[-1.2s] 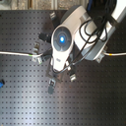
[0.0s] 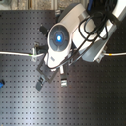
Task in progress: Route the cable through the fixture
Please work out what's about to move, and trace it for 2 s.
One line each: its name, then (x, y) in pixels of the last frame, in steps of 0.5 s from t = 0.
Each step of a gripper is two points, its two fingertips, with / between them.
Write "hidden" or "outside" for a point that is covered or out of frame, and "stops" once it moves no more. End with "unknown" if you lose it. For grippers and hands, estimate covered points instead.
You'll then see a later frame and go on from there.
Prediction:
robot's right gripper: (62, 52)/(63, 51) (62, 52)/(63, 51) (61, 49)/(62, 48) (61, 48)/(62, 48) (61, 48)/(62, 48)

